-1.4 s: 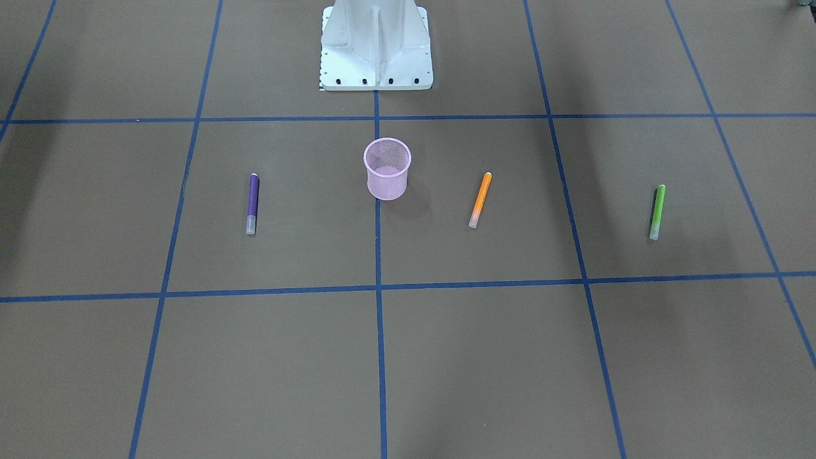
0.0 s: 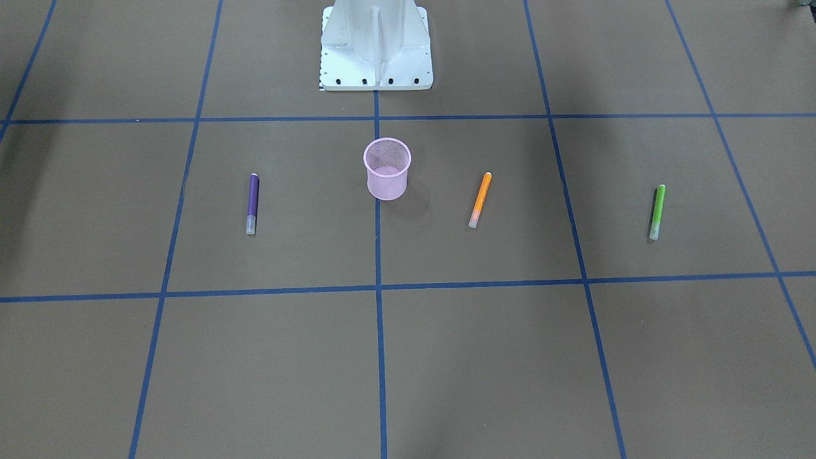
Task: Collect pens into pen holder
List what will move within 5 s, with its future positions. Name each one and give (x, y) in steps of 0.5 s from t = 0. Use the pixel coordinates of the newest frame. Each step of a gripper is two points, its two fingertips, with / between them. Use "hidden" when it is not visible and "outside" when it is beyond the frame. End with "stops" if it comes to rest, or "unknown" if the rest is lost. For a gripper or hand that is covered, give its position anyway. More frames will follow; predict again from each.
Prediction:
robot's right gripper: outside outside outside outside outside outside outside outside outside (46, 274)/(36, 281) (163, 251)/(154, 260)

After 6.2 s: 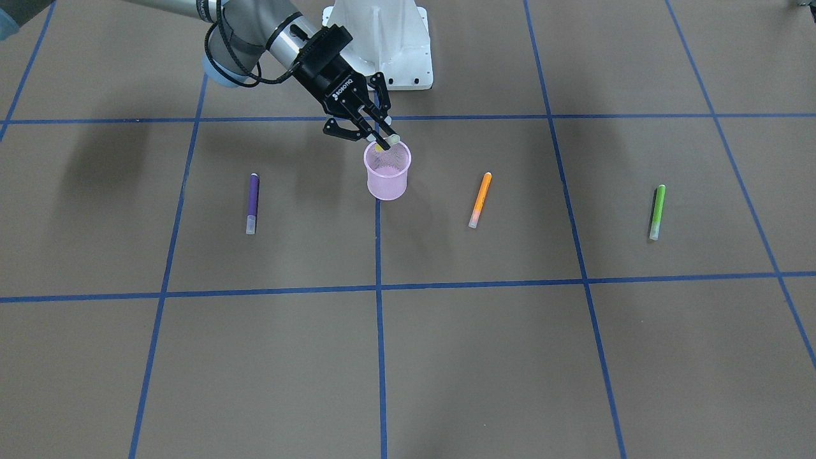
yellow highlighter pen: (385, 144) (389, 160) stops
robot's left gripper: outside outside outside outside/(806, 152) (783, 186)/(735, 171) (727, 213)/(683, 201) (685, 236)/(645, 224) (666, 236)/(647, 230) (663, 232)/(650, 228) stops
robot's right gripper: (396, 141)/(389, 148) (410, 128)/(395, 143) (409, 127)/(369, 161) (290, 191)/(236, 217) (81, 243)/(13, 269) outside outside stops

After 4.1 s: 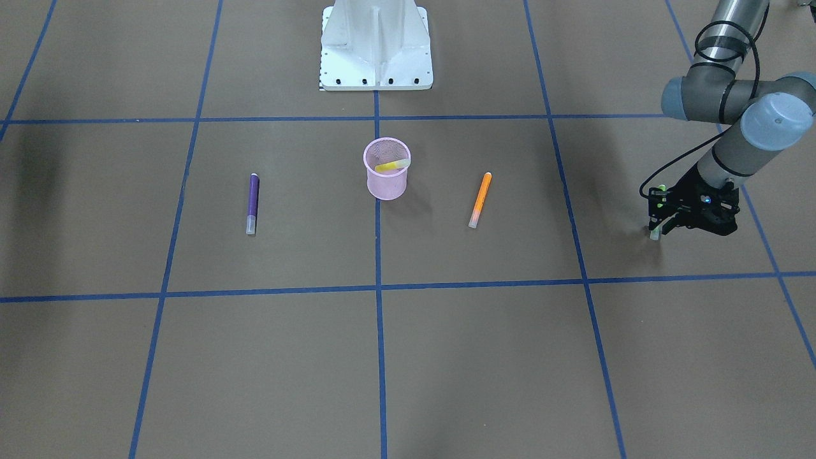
green highlighter pen: (658, 213) (659, 213) (660, 213) (639, 210) (597, 201) (483, 168) (400, 152) (386, 156) (389, 161) stops
robot's left gripper: (663, 232)/(651, 228) (664, 230)/(652, 226) (662, 229)/(653, 226) (654, 225)/(646, 222) (595, 215)/(587, 209) (476, 180)/(470, 172) (383, 159)/(378, 150) (368, 157)/(364, 149) (365, 154)/(358, 139) (376, 160)/(353, 116) (396, 156)/(364, 117)

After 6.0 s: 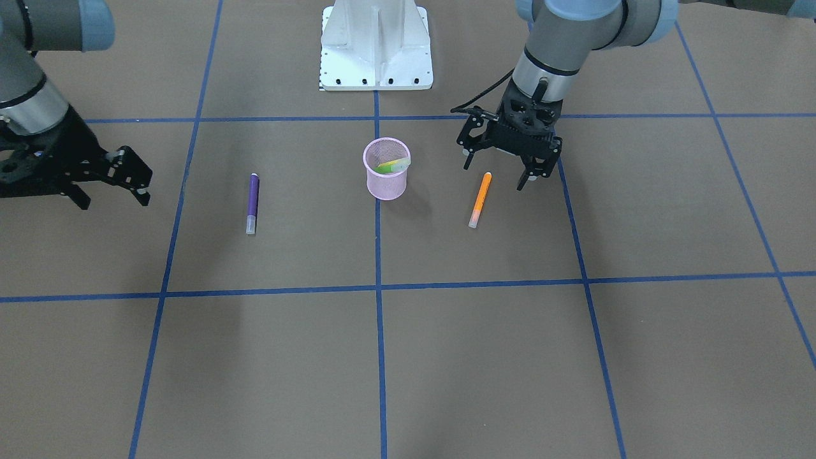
purple highlighter pen: (252, 204) (252, 204) (252, 204) (252, 204) (253, 204) (253, 203) (262, 200) (294, 189) (323, 177) (346, 160) (368, 144)
robot's right gripper: (150, 203)/(95, 207) (225, 198)/(178, 202) (249, 200)/(208, 204) (266, 208)/(238, 211) (259, 211)/(244, 212) (258, 210)/(248, 211) (263, 211)/(255, 212) (295, 207)/(286, 209) (340, 175)/(330, 177) (373, 145)/(364, 149) (384, 141)/(376, 145)

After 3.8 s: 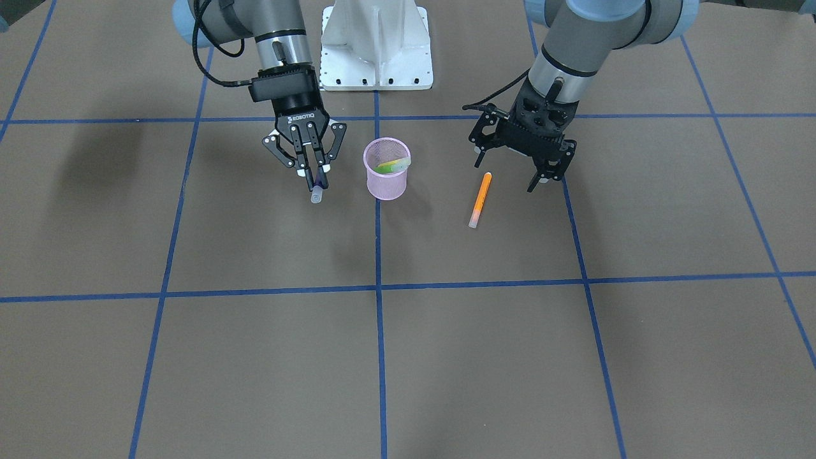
purple highlighter pen: (315, 182) (338, 166) (361, 150) (379, 138) (384, 141) (386, 147) (386, 156) (385, 165) stops
robot's left gripper: (528, 188)/(480, 165) (528, 190)/(481, 168) (529, 190)/(481, 168) (529, 190)/(481, 168) (529, 190)/(482, 168) (529, 190)/(482, 168) (528, 192)/(481, 170) (524, 199)/(479, 180) (510, 209)/(467, 195) (498, 220)/(460, 206) (481, 212)/(457, 203)
robot's right gripper: (324, 189)/(315, 191) (365, 149)/(356, 153) (381, 142)/(373, 146) (386, 141)/(378, 145) (392, 141)/(385, 146) (400, 138)/(385, 147) (409, 130)/(369, 156) (375, 183)/(331, 209) (263, 229)/(208, 246) (137, 243)/(76, 259) (77, 244)/(12, 261)

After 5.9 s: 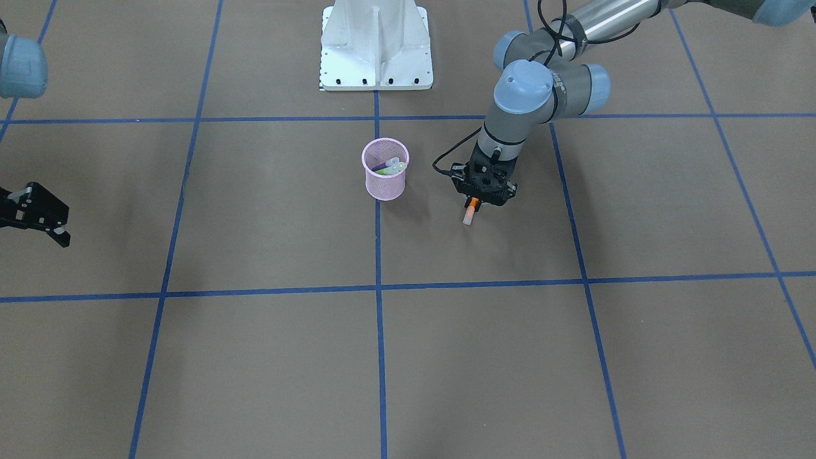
orange highlighter pen: (476, 199) (462, 190) (424, 160) (394, 137) (388, 139) (382, 142) (379, 150) (380, 162) stops
robot's left gripper: (476, 208)/(469, 206) (463, 197)/(456, 194) (410, 153)/(403, 146) (387, 148)/(382, 140) (377, 150)/(373, 142) (369, 145)/(365, 137) (372, 150)/(363, 133) (387, 161)/(365, 117) (453, 212)/(424, 170) (609, 251)/(568, 213) (793, 260)/(741, 227)
robot's right gripper: (67, 244)/(1, 261) (61, 245)/outside (25, 253)/outside (5, 256)/outside (5, 256)/outside (4, 257)/outside (3, 258)/outside outside outside outside outside

